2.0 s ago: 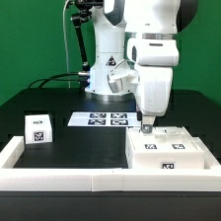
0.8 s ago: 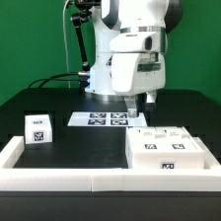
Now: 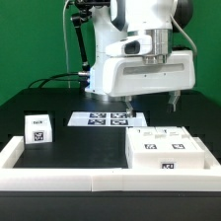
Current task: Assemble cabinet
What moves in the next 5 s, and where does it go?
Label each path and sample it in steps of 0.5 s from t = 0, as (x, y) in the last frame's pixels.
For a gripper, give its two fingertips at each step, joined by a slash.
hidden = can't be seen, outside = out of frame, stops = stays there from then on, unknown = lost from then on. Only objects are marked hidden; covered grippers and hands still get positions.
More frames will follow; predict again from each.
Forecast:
white cabinet body with two doors: (164, 149) (164, 149) (164, 149) (164, 149) (163, 147) (161, 145) (162, 138) (164, 133) (165, 133) (167, 135) (168, 137)
gripper: (135, 117)/(168, 113) (136, 120)/(173, 118) (133, 134)/(171, 131) (132, 147)/(169, 144) (141, 148)/(159, 146) (149, 146)/(150, 146) (152, 119)/(152, 119) (157, 93)/(158, 93) (158, 91)/(158, 91) (163, 85)/(163, 85) (153, 92)/(165, 91)

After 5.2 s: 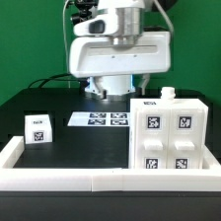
white cabinet top block: (38, 128) (38, 128) (38, 128) (38, 128) (38, 128) (41, 128) (42, 128) (52, 114) (81, 93) (115, 74) (122, 75)
gripper: (114, 98)/(140, 96) (50, 102)/(88, 98) (51, 102)/(89, 99) (25, 108)/(61, 104) (13, 118)/(47, 113) (24, 129)/(57, 123) (25, 132)/(57, 126) (29, 124)/(52, 121) (67, 91)/(92, 89) (99, 74)/(128, 72) (101, 76)/(130, 74)

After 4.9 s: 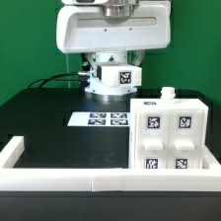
white cabinet body with two doors: (168, 137) (168, 137) (168, 137) (169, 137) (170, 136) (170, 136) (170, 136) (172, 136) (173, 136) (174, 136) (175, 136)
white cabinet top block: (117, 75) (140, 76) (157, 77) (164, 80) (172, 86) (173, 88) (174, 88) (174, 88) (173, 87) (173, 87) (175, 87)
gripper: (99, 76)/(128, 74) (128, 72)/(158, 70) (136, 80)/(166, 77) (149, 83)/(180, 80) (156, 89)/(185, 85) (157, 92)/(187, 89) (157, 92)/(188, 89) (156, 92)/(189, 90) (155, 92)/(188, 92) (159, 92)/(191, 92) (163, 92)/(189, 93)

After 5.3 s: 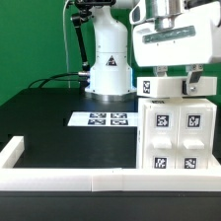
gripper: (167, 92)/(187, 93) (172, 92)/(180, 95) (176, 92)/(179, 95) (176, 75)/(184, 76) (170, 76)/(190, 75) (160, 74)/(204, 68) (153, 75)/(203, 69) (156, 75)/(197, 70) (169, 77)/(187, 73) (173, 91)/(183, 85) (171, 91)/(180, 87)

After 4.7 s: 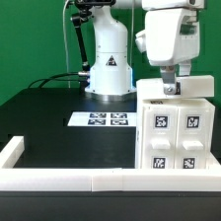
gripper: (171, 93)/(182, 86) (170, 91)/(185, 87) (163, 91)/(193, 88) (159, 91)/(194, 89) (158, 90)/(191, 89) (162, 90)/(189, 89) (171, 90)/(186, 90) (180, 90)/(180, 93) (182, 82)/(183, 84) (185, 73)/(189, 72) (170, 73)/(209, 71)

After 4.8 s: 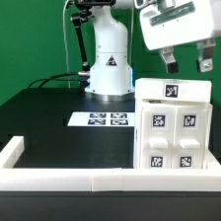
white cabinet body with two doors: (172, 135) (172, 135) (172, 135) (172, 135) (172, 135) (172, 135) (172, 135) (172, 135) (174, 135) (174, 134) (176, 133)
white cabinet top block: (173, 90) (173, 90) (173, 90) (173, 90) (173, 90) (173, 90) (173, 90) (174, 90) (177, 90) stops
gripper: (174, 73)/(201, 71) (168, 75)/(214, 71) (162, 77)/(211, 72) (164, 77)/(201, 72) (174, 83)/(188, 77) (178, 95)/(180, 87) (176, 95)/(178, 89) (168, 95)/(184, 90) (163, 94)/(189, 91) (160, 93)/(192, 93) (162, 90)/(196, 92)

